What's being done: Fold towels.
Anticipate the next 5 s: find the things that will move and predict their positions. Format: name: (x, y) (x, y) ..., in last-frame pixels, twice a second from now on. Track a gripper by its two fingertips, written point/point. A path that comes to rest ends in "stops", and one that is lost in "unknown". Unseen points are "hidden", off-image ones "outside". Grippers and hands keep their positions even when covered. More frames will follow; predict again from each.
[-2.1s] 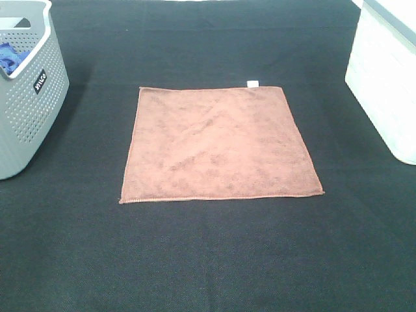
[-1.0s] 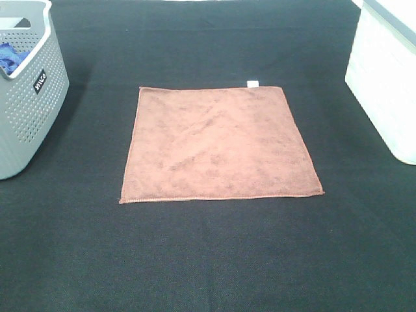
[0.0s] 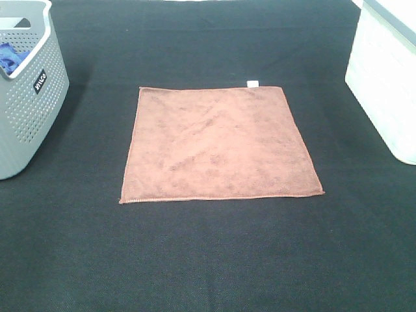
left gripper: outside outside outside outside outside outside outside (88, 177)/(82, 159) (88, 183)/(98, 164) (93, 193)/(124, 172) (113, 195)/(141, 172)
right gripper: outside outside outside outside outside outside outside (333, 154)/(377, 171) (323, 150)/(364, 168) (307, 147)/(343, 164) (296, 158)/(330, 173)

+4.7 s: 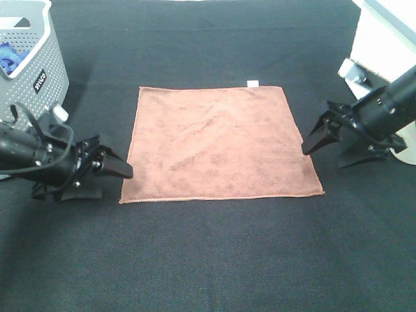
orange towel: (218, 145) (218, 145) (218, 145) (217, 146) (213, 168) (211, 153) (213, 135) (210, 126) stops
left gripper: (103, 196)/(133, 174) (122, 193)/(148, 171) (143, 187)/(161, 175) (139, 189)/(144, 185) (116, 225)/(120, 222) (119, 183)/(124, 180) (133, 128)/(138, 125) (133, 111)/(137, 108) (134, 115)/(140, 112) (111, 121)/(144, 113) (117, 133)/(149, 119)
right gripper: (304, 153)/(339, 166) (290, 162)/(322, 177) (284, 168)/(309, 174) (298, 179)/(306, 181) (310, 201)/(315, 204) (308, 153)/(312, 156) (297, 105)/(302, 108) (287, 100)/(292, 102) (281, 105)/(295, 111) (288, 107)/(324, 111) (301, 114)/(334, 121)

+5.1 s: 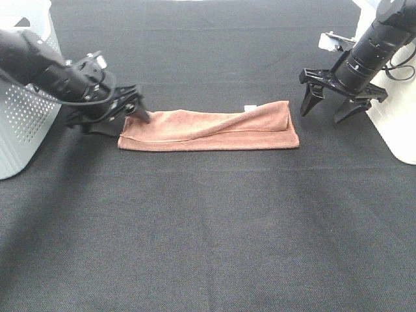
orange towel: (211, 129) (208, 127) (191, 120) (176, 114) (199, 122) (203, 125) (205, 125) stops
left gripper: (118, 135)/(150, 120) (125, 119)/(140, 111) (119, 90)/(124, 87) (128, 66)/(133, 63) (200, 88)/(205, 85) (220, 96)/(230, 92) (207, 77)/(231, 69) (171, 67)/(196, 55) (153, 70)/(176, 56) (149, 66)/(173, 55) (111, 37)/(139, 30)
right gripper: (302, 115)/(335, 122) (302, 115)/(335, 122) (302, 116)/(336, 123) (302, 117)/(336, 124) (302, 117)/(336, 124) (290, 113)/(323, 122) (264, 106)/(296, 117) (215, 92)/(241, 109) (213, 98)/(235, 115) (246, 105)/(269, 118) (283, 84)/(315, 90)

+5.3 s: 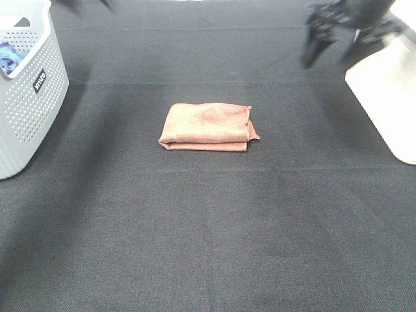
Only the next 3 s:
right gripper: (304, 67)/(342, 68) (367, 66)/(402, 72) outside outside outside outside outside

